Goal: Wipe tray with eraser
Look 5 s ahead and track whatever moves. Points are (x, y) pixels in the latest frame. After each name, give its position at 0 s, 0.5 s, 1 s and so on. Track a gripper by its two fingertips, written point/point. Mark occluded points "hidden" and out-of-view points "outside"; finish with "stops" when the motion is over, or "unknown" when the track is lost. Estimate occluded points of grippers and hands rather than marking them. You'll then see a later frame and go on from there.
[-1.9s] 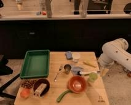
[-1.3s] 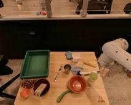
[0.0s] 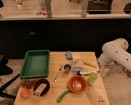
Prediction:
robot's right gripper: (101, 76)/(97, 61) (101, 76)/(97, 61) (101, 76)/(97, 61) (93, 79)/(85, 64) (80, 82)/(68, 70) (68, 88)/(53, 79) (67, 89)/(53, 79) (63, 81)/(46, 76) (51, 81)/(34, 80) (49, 83)/(33, 83) (46, 86)/(33, 86)

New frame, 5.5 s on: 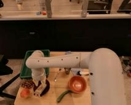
robot's right gripper: (45, 86)/(34, 86) (47, 86)/(32, 86) (48, 86)/(33, 86) (47, 87)/(33, 87) (47, 88)/(33, 87) (48, 87)/(33, 87) (48, 88)/(34, 88) (48, 89)/(34, 89) (46, 90)/(37, 90) (46, 90)/(37, 89) (46, 89)/(37, 88)

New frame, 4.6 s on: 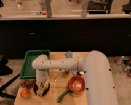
striped block eraser: (41, 90) (41, 89) (38, 83) (33, 71) (41, 65) stops
robot's right gripper: (46, 89)/(37, 89) (46, 88)/(37, 87) (45, 83)/(34, 81) (38, 72)/(27, 70) (32, 58)/(23, 55) (35, 56)/(22, 52) (36, 56)/(22, 53) (39, 58)/(26, 53) (41, 64)/(31, 57) (42, 67)/(33, 60) (43, 68)/(34, 62)

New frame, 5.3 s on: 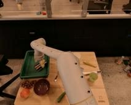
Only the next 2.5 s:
striped block eraser: (41, 66) (41, 65) (40, 65) (40, 64) (37, 59) (37, 60)
robot's right gripper: (42, 67)/(35, 62) (41, 68)/(34, 64) (40, 69)/(33, 65) (38, 66)/(37, 65) (35, 61)/(35, 61) (34, 62)/(33, 62)

